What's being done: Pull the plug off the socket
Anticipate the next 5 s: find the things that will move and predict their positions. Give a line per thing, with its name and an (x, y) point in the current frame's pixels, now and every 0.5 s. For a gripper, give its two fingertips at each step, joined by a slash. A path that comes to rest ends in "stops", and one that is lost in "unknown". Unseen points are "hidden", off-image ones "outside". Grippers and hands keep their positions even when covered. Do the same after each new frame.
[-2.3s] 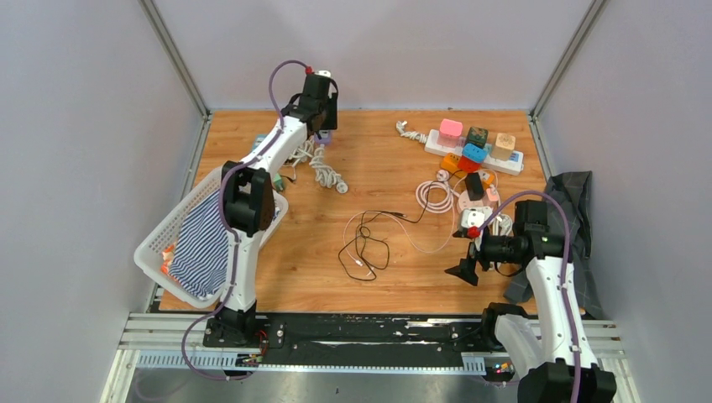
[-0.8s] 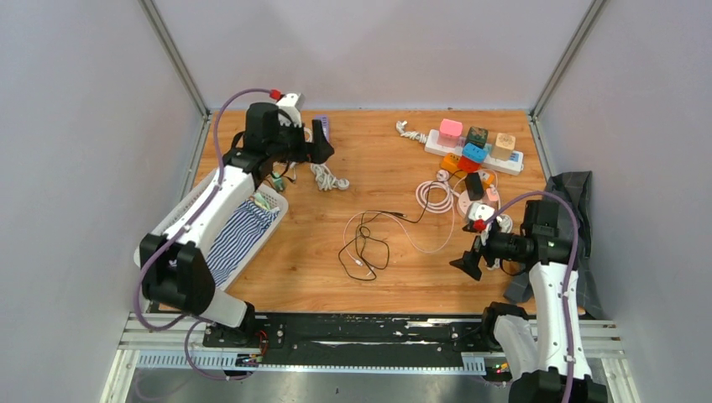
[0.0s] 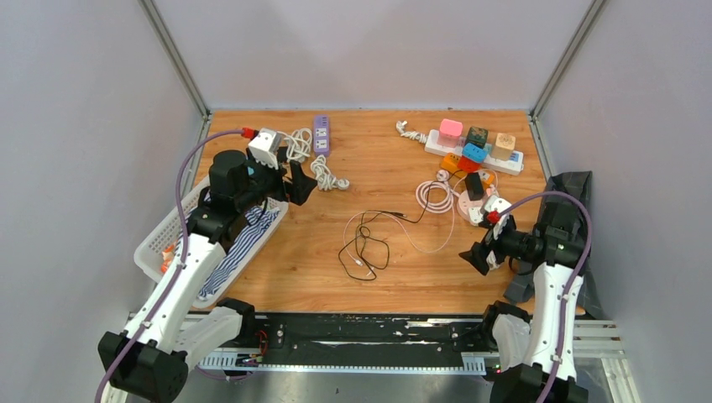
black power adapter: (474, 186) (474, 186) (474, 186) (474, 186) (474, 186) (474, 186) (474, 186) (472, 190) (470, 195) (457, 208) (431, 228)
round pink socket: (476, 207) (476, 207) (476, 207) (476, 207) (476, 207) (476, 207) (476, 207) (476, 210) (476, 214) (467, 225) (444, 243)
robot's left gripper: (288, 171)/(316, 181) (290, 175)/(319, 187) (296, 175)/(324, 189) (294, 177)/(320, 194) (298, 182)/(322, 200) (294, 192)/(317, 212) stops
robot's right gripper: (460, 253)/(478, 225) (471, 227)/(492, 202) (480, 203)/(504, 186) (487, 194)/(509, 185) (493, 176)/(518, 161) (486, 191)/(507, 181) (479, 197)/(498, 190) (480, 198)/(492, 193) (484, 201)/(492, 198) (475, 215)/(481, 210) (445, 230)/(449, 224)

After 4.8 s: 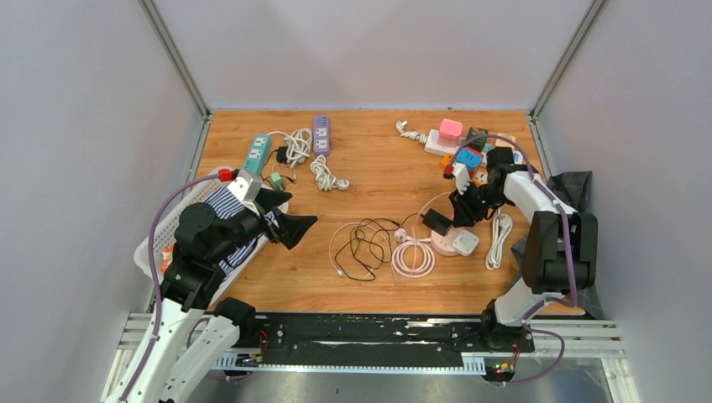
black power adapter: (437, 223) (417, 238) (412, 243) (407, 247) stops
round pink socket: (449, 238) (432, 253) (427, 255) (422, 257) stops
robot's left gripper: (293, 195)/(317, 216) (293, 195)/(317, 216) (297, 198)/(320, 219) (315, 204)/(331, 225) (347, 234)/(357, 257) (375, 246)/(386, 275) (396, 242)/(393, 279) (412, 238)/(406, 266) (408, 235)/(401, 259) (400, 239)/(391, 262) (404, 243)/(397, 261)
robot's right gripper: (453, 225)/(457, 219) (433, 238)/(435, 231) (422, 251)/(427, 233) (431, 240)/(438, 214) (442, 254)/(451, 225) (448, 259)/(458, 234) stops

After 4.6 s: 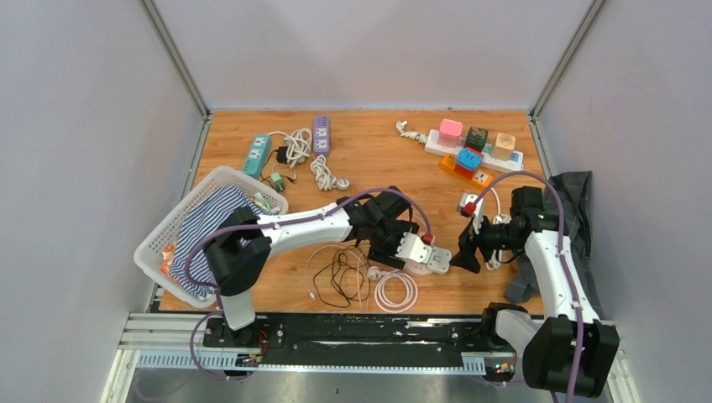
black power adapter: (406, 248) (406, 248) (407, 248) (411, 250) (416, 252) (419, 252) (422, 253) stops
round pink socket: (422, 258) (422, 261) (423, 263) (427, 263) (432, 262) (435, 260) (438, 258) stops
robot's left gripper: (400, 240)/(391, 262) (404, 243)/(398, 259) (406, 248)/(402, 257) (408, 251)/(405, 260) (414, 254)/(414, 264) (416, 254)/(418, 263) (418, 255)/(421, 264) (421, 256)/(424, 265) stops
robot's right gripper: (450, 262)/(459, 239) (450, 262)/(459, 238) (451, 261)/(460, 238) (454, 259)/(464, 237) (454, 258)/(465, 236) (454, 257)/(461, 238) (453, 260)/(454, 256) (451, 261)/(451, 261) stops

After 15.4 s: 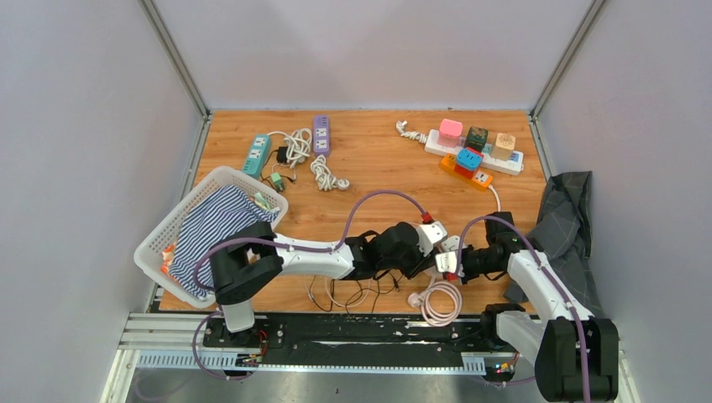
black power adapter: (423, 263) (422, 263) (423, 268) (421, 271) (411, 265) (386, 219) (351, 129) (336, 59) (341, 51) (351, 78) (363, 87)
robot's left gripper: (424, 258)/(429, 266) (424, 258)/(429, 266) (425, 267)/(429, 276) (417, 270)/(421, 278) (406, 264)/(410, 273) (379, 222)/(384, 229) (339, 120)/(348, 124) (323, 61)/(331, 60) (331, 44)/(336, 43) (344, 88)/(349, 87) (360, 89)/(364, 90)
robot's right gripper: (443, 268)/(442, 266) (443, 269)/(442, 267) (444, 270)/(442, 263) (444, 271)/(442, 254) (445, 273)/(443, 255) (445, 273)/(444, 255) (445, 274)/(444, 254) (446, 274)/(444, 254) (445, 278)/(443, 250) (419, 254)/(412, 220) (377, 256)/(366, 227)

